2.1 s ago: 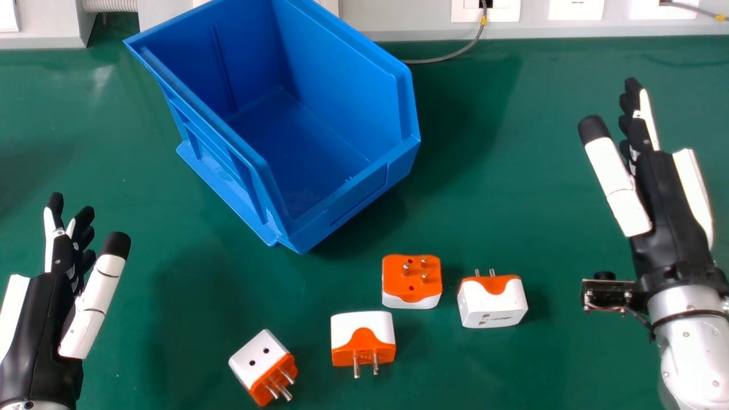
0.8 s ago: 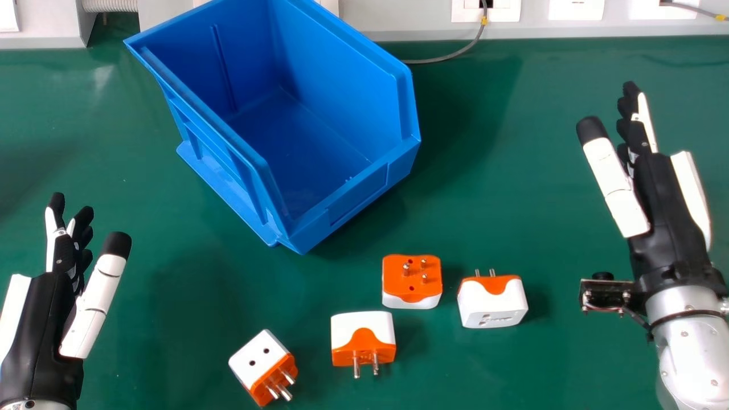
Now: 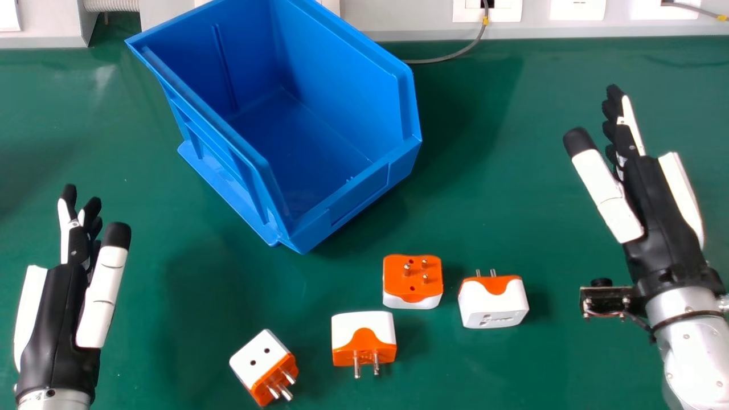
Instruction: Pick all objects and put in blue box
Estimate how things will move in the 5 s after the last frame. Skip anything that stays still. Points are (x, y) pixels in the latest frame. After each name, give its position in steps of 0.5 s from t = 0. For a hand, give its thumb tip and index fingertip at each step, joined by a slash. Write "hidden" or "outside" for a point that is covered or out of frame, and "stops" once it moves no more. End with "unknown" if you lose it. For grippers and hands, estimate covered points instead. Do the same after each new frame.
left robot hand: (120, 228)/(69, 189) (121, 230)/(69, 191) (122, 232)/(67, 193) (121, 232)/(63, 196) (122, 232)/(64, 199) (123, 225)/(66, 192) (120, 221)/(64, 191) (117, 222)/(63, 192) (116, 222)/(63, 192) (113, 220)/(60, 190) (108, 218)/(57, 187)
right robot hand: (574, 134)/(613, 90) (533, 189)/(562, 108) (500, 247)/(520, 130) (478, 310)/(489, 158) (472, 345)/(470, 192) (482, 355)/(461, 213) (495, 359)/(461, 226) (501, 363)/(458, 235) (502, 375)/(452, 248) (503, 369)/(450, 251) (503, 358)/(451, 252)

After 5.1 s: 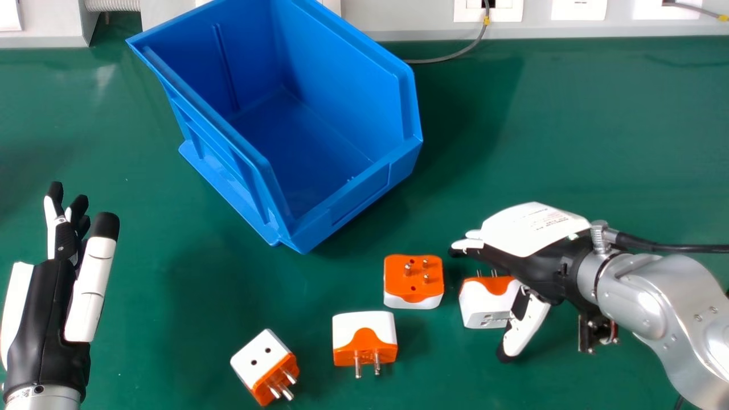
white and orange plug adapter: (492, 301) (492, 301) (492, 301) (493, 294) (495, 289) (496, 290) (505, 274) (518, 247) (532, 221) (470, 152) (390, 100)
left robot hand: (107, 218)/(56, 187) (100, 215)/(51, 184) (93, 213)/(45, 181) (91, 209)/(42, 177) (90, 205)/(38, 174) (91, 202)/(35, 171) (94, 200)/(37, 168) (96, 198)/(40, 166) (99, 195)/(43, 163) (102, 190)/(45, 160) (104, 189)/(48, 159)
right robot hand: (503, 355)/(451, 252) (508, 348)/(463, 260) (513, 340)/(476, 268) (513, 330)/(481, 266) (513, 325)/(484, 262) (512, 325)/(487, 262) (519, 311)/(496, 246) (530, 286)/(511, 218) (542, 261)/(526, 191) (483, 195)/(465, 120) (404, 146)/(384, 67)

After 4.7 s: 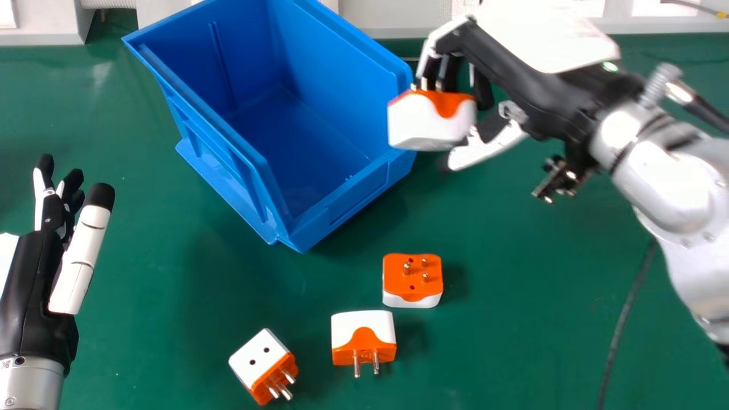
white and orange plug adapter: (432, 118) (362, 87) (297, 67) (279, 74) (280, 83) (282, 99) (285, 113) (295, 133) (296, 139) (297, 134) (250, 121)
left robot hand: (104, 189)/(47, 159) (105, 188)/(49, 159) (109, 189)/(54, 161) (113, 190)/(54, 159) (115, 191)/(55, 161) (120, 190)/(60, 161) (125, 185)/(63, 155) (131, 184)/(68, 153) (137, 184)/(72, 151) (140, 180)/(76, 146) (143, 182)/(79, 149)
right robot hand: (445, 164)/(425, 87) (376, 133)/(357, 54) (313, 113)/(293, 35) (296, 116)/(273, 43) (298, 123)/(274, 54) (304, 137)/(277, 71) (310, 149)/(280, 87) (319, 166)/(289, 107) (321, 171)/(290, 114) (322, 166)/(290, 112) (293, 172)/(267, 70)

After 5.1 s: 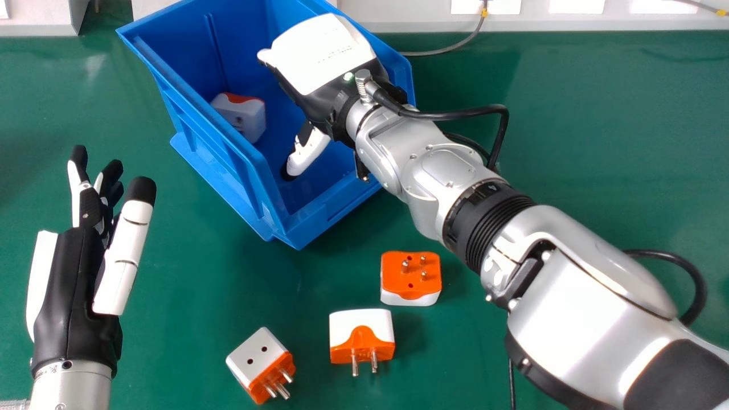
left robot hand: (144, 182)/(80, 150) (146, 181)/(81, 148) (147, 177)/(82, 146) (147, 172)/(82, 142) (148, 171)/(83, 142) (148, 171)/(84, 144) (147, 171)/(84, 144) (146, 170)/(83, 145) (146, 169)/(82, 143) (141, 166)/(77, 140) (138, 163)/(74, 137)
right robot hand: (286, 174)/(261, 59) (292, 161)/(258, 33) (304, 125)/(270, 9) (328, 125)/(313, 0) (380, 211)/(378, 68) (408, 277)/(398, 141) (411, 303)/(387, 187) (413, 329)/(377, 233) (414, 328)/(371, 244) (416, 325)/(363, 248) (418, 317)/(371, 247)

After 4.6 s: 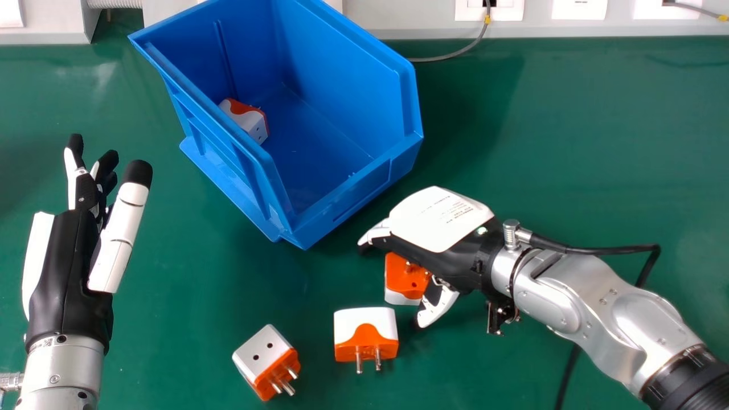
white and orange plug adapter: (411, 281) (413, 276) (414, 270) (416, 264) (420, 259) (424, 255) (430, 254) (431, 252) (410, 218) (363, 156) (325, 118)
right robot hand: (417, 325)/(361, 249) (419, 315)/(373, 246) (421, 306)/(385, 243) (423, 297)/(398, 239) (428, 292)/(402, 234) (434, 287)/(407, 229) (440, 286)/(414, 227) (442, 285)/(414, 225) (423, 254)/(390, 188) (375, 196)/(345, 122) (336, 158)/(307, 84)

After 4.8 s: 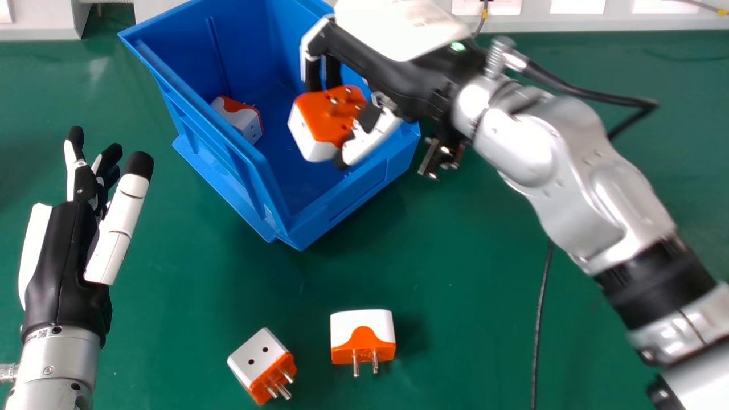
white and orange plug adapter: (330, 122) (317, 112) (303, 103) (289, 93) (297, 114) (294, 146) (292, 179) stops
left robot hand: (141, 157)/(76, 131) (142, 160)/(76, 134) (144, 163)/(76, 138) (145, 166)/(76, 141) (145, 164)/(75, 138) (149, 164)/(80, 136) stops
right robot hand: (341, 163)/(313, 89) (330, 152)/(297, 77) (319, 141)/(280, 65) (308, 130)/(263, 54) (309, 149)/(280, 88) (298, 142)/(273, 64) (303, 146)/(259, 36) (292, 133)/(271, 16) (296, 146)/(295, 19) (357, 261)/(368, 116) (386, 360)/(390, 208)

